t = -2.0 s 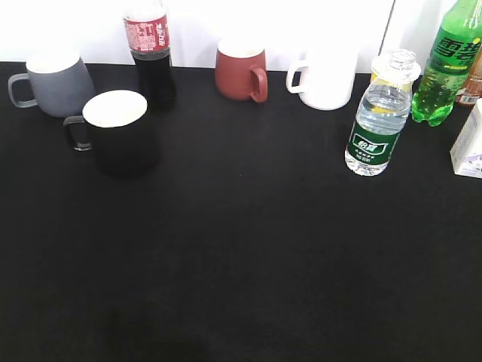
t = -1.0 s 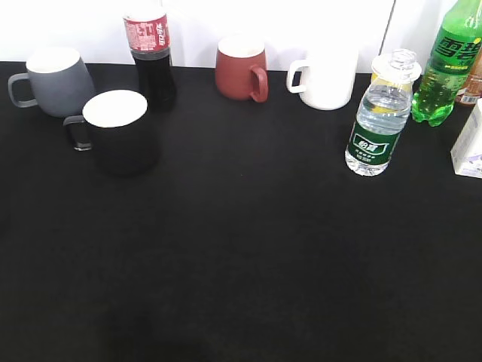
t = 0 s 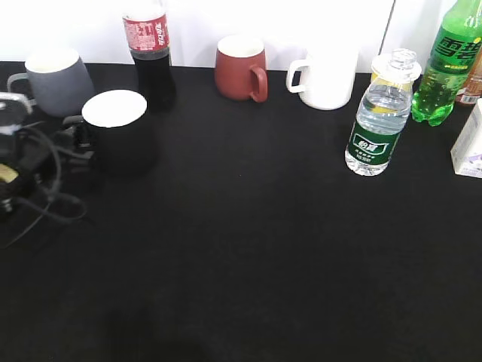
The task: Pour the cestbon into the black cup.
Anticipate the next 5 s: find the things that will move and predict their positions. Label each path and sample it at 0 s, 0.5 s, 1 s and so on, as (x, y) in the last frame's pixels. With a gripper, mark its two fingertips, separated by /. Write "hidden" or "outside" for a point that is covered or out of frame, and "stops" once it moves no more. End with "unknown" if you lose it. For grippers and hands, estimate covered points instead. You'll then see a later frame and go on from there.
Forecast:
black mug with white interior: (117, 134) (119, 136) (128, 137) (136, 137) (137, 139) (137, 140) (141, 145) (207, 164) (252, 145) (291, 127) (291, 137)
clear Cestbon water bottle with green label: (380, 115) (380, 115) (380, 115) (380, 115) (380, 115) (380, 115) (382, 115) (389, 39) (396, 28) (403, 20) (403, 17)
robot's left gripper: (46, 131)/(77, 131) (89, 115)/(93, 116) (79, 85)/(83, 86) (113, 104)/(116, 105) (113, 105)/(116, 106) (113, 106)/(116, 107) (118, 109)/(121, 110) (193, 118)/(195, 121) (265, 79)/(268, 80) (262, 82)/(265, 84) (261, 89)/(264, 91)
robot's right gripper: outside outside outside outside (390, 140)/(430, 136) (365, 146)/(414, 143) (353, 127)/(387, 125) (353, 58)/(393, 42) (378, 16)/outside (383, 16)/outside (390, 6)/outside

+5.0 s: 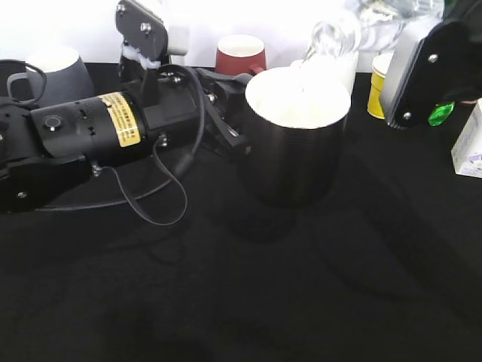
black mug with white interior: (291, 137) (291, 139) (275, 124) (127, 98) (127, 127) stops
clear Cestbon water bottle with green label: (403, 17) (404, 17) (424, 10) (416, 9) (415, 9) (408, 20) (367, 108) (368, 110) stops
robot's left gripper: (261, 89)/(264, 91) (261, 92)/(265, 93) (249, 82)/(253, 84) (86, 75)/(90, 76) (88, 114)/(101, 114) (59, 111)/(80, 117) (19, 66)/(43, 77) (17, 128)/(42, 134) outside outside outside
robot's right gripper: (390, 3)/outside outside outside outside outside (380, 13)/(423, 5) (334, 125)/(367, 120) (353, 175)/(396, 171) outside outside outside

